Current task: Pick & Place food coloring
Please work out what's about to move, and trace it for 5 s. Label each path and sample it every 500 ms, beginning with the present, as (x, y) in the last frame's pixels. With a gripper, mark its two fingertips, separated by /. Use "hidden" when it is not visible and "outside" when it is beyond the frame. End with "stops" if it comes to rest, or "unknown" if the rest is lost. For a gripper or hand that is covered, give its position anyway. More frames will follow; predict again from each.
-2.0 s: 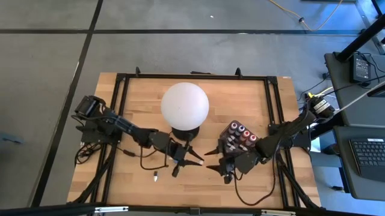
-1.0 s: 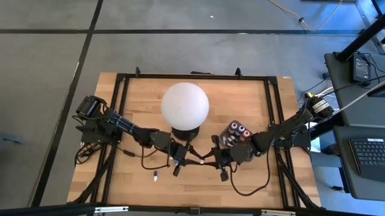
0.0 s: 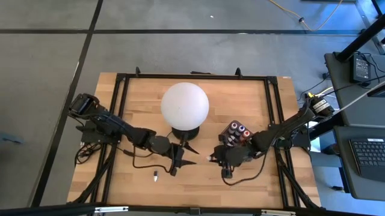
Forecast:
robot's left gripper: (199, 154)/(197, 163) (183, 157)/(182, 165) (161, 161)/(162, 167) (154, 166)/(158, 170) (152, 171)/(157, 174) (154, 170)/(159, 173) (155, 173)/(157, 174) (158, 171)/(158, 171) (158, 168)/(160, 172) (157, 173)/(160, 179) (159, 171)/(162, 177)
robot's right gripper: (209, 161)/(209, 157) (232, 145)/(234, 142) stops

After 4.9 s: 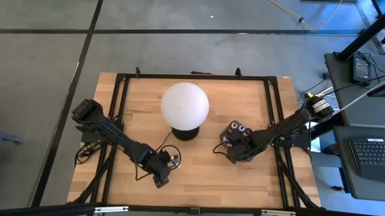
robot's left gripper: (159, 170)/(162, 176) (158, 176)/(161, 183) (160, 174)/(163, 180) (158, 174)/(162, 180) (155, 175)/(158, 182) (156, 176)/(156, 183) (156, 175)/(157, 183) (156, 175)/(157, 189) (156, 175)/(154, 189) (157, 177)/(149, 188) (158, 179)/(148, 188)

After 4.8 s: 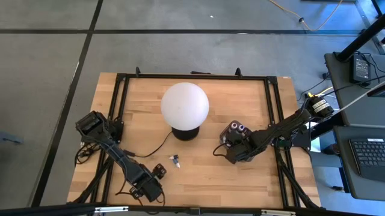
small white-capped food coloring bottle: hidden hidden hidden hidden hidden hidden (201, 166) (201, 159) (200, 168) (197, 174) (197, 175)
clear plastic container of bottles: (241, 141) (241, 141) (241, 141) (238, 143) (235, 145) stops
robot's left gripper: (160, 179)/(149, 188) (157, 180)/(149, 187) (156, 181)/(151, 186) (155, 183)/(153, 185) (174, 175)/(174, 177) (197, 173)/(196, 176) (204, 163)/(204, 166) (205, 158)/(204, 161) (203, 164)/(202, 168) (201, 172)/(200, 176) (200, 174)/(199, 178)
robot's right gripper: (231, 147)/(233, 143) (230, 147)/(232, 144) (230, 147)/(232, 144) (230, 147)/(232, 144) (223, 151)/(224, 147) (209, 161)/(208, 156) (207, 163)/(205, 158) (204, 158)/(203, 153) (206, 167)/(203, 155) (203, 178)/(199, 167) (202, 181)/(197, 171)

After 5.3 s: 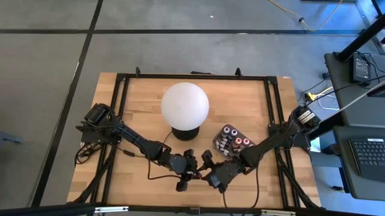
small white-capped food coloring bottle: (197, 176) (197, 176) (197, 176) (197, 176) (199, 176) (203, 175) (206, 175) stops
robot's left gripper: (200, 174)/(200, 178) (201, 175)/(201, 179) (202, 175)/(201, 179) (201, 174)/(201, 177) (203, 175)/(202, 178) (207, 173)/(206, 177) (210, 173)/(209, 177) stops
robot's right gripper: (201, 179)/(197, 171) (201, 178)/(198, 173) (200, 177)/(199, 174) (200, 178)/(198, 173) (200, 178)/(197, 174) (213, 178)/(212, 172) (218, 175)/(219, 169) (207, 177)/(209, 164) (203, 178)/(204, 165) (204, 181)/(205, 173) (204, 179)/(205, 175)

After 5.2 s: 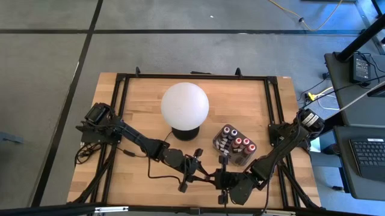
small white-capped food coloring bottle: (208, 178) hidden hidden hidden hidden hidden hidden hidden (198, 175) (214, 174) (217, 174)
robot's left gripper: (210, 176)/(209, 180) (211, 174)/(208, 181) (204, 169)/(201, 178) (172, 170)/(170, 179) (165, 178)/(158, 185) (166, 177)/(160, 185) (164, 178)/(161, 182) (173, 181)/(171, 184) (202, 173)/(201, 176) (218, 172)/(217, 176) (220, 169)/(219, 173)
robot's right gripper: (205, 179)/(205, 177) (205, 179)/(205, 177) (206, 179)/(206, 177) (204, 174)/(205, 167) (202, 168)/(203, 162) (202, 168)/(203, 161) (203, 170)/(204, 163) (206, 171)/(206, 165) (219, 170)/(220, 163) (227, 178)/(228, 170) (219, 172)/(221, 165)

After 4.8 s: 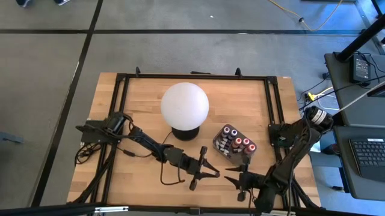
small white-capped food coloring bottle: (217, 175) (217, 173) (218, 172) (217, 173) (218, 172) (221, 166) hidden hidden hidden hidden hidden
robot's left gripper: (219, 173)/(218, 176) (220, 171)/(218, 174) (220, 171)/(218, 174) (219, 171)/(218, 175) (220, 170)/(218, 176) (212, 162)/(210, 171) (192, 163)/(190, 171) (178, 163)/(176, 171) (175, 162)/(173, 169) (174, 163)/(172, 169) (172, 163)/(170, 168)
robot's right gripper: (224, 175)/(225, 168) (215, 170)/(216, 163) (212, 176)/(213, 168) (212, 173)/(212, 170) (212, 173)/(213, 170) (219, 165)/(219, 161) (224, 154)/(226, 152) (226, 152)/(227, 149) (225, 152)/(227, 150) (223, 153)/(225, 150) (216, 157)/(218, 153)

